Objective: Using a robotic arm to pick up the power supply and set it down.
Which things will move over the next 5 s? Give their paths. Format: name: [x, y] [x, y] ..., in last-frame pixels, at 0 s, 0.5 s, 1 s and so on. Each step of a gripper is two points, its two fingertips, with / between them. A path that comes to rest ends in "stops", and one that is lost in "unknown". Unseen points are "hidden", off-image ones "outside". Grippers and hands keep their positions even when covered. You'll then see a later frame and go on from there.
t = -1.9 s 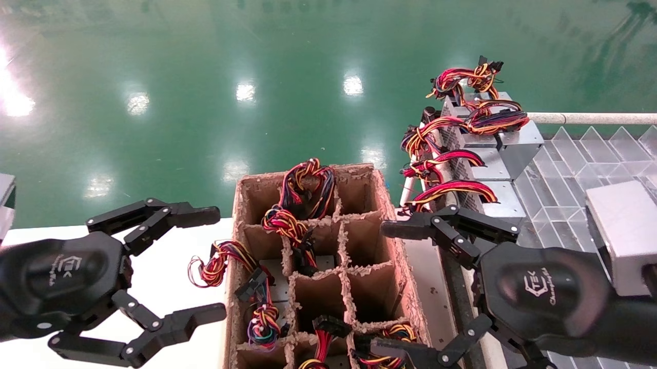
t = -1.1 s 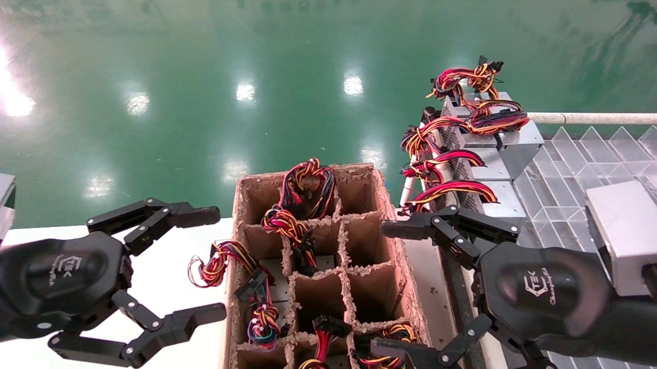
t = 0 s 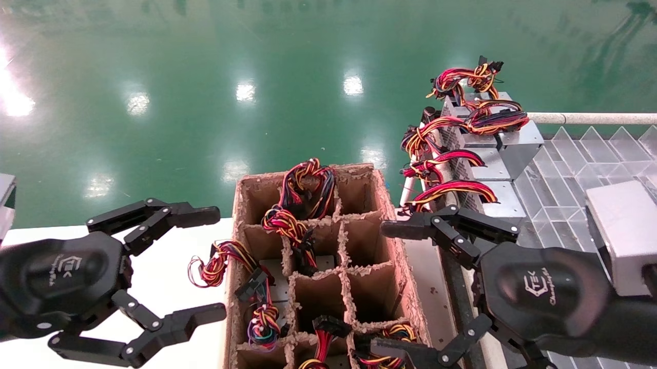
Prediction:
grey power supply with cables: [324, 359] [324, 359] [324, 359] [324, 359] [324, 359] [324, 359] [324, 359] [324, 359] [323, 352] [353, 292] [386, 231]
robot's left gripper: [223, 308]/[217, 213] [223, 307]/[218, 213] [228, 299]/[223, 218] [237, 277]/[234, 232] [240, 260]/[239, 245] stops
robot's right gripper: [398, 351]/[400, 257] [398, 351]/[400, 257] [398, 351]/[400, 257] [372, 337]/[378, 256] outside/[348, 303] outside/[341, 319] outside/[342, 334] [341, 356]/[342, 343] [340, 337]/[340, 330] [359, 270]/[360, 263] [484, 50]/[483, 45]

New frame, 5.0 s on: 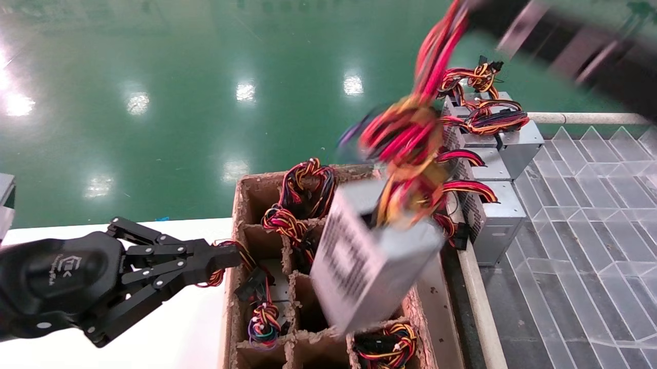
grey power supply with cables: [380, 236] [473, 168] [543, 139] [561, 145] [554, 161] [548, 169] [536, 163] [530, 167] stops
robot's right gripper: [472, 67]/[471, 62] outside outside [656, 40]/outside [656, 56]/outside [647, 63]/[652, 61] [605, 69]/[609, 67] [587, 83]/[591, 81] [589, 80]/[599, 74] [564, 89]/[586, 70] [511, 126]/[536, 92]

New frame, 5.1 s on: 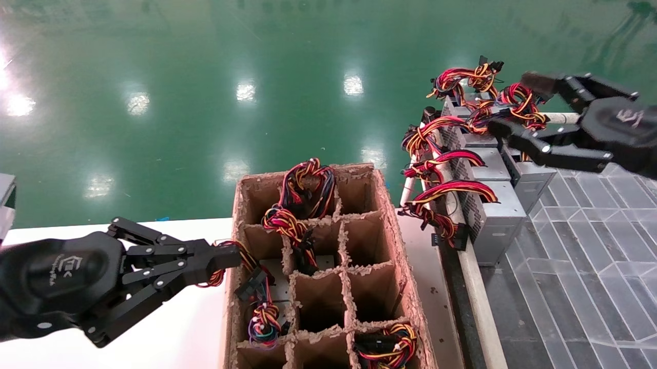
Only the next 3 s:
robot's left gripper: [240, 255]/[239, 250] [240, 256]/[239, 249] [239, 267]/[237, 239] [233, 290]/[227, 222] [225, 305]/[219, 214] stops
robot's right gripper: [501, 136]/[526, 99] [453, 198]/[469, 147] [410, 304]/[415, 225] outside/[394, 271] [398, 357]/[399, 261] [399, 352]/[400, 257] [399, 351]/[400, 257]

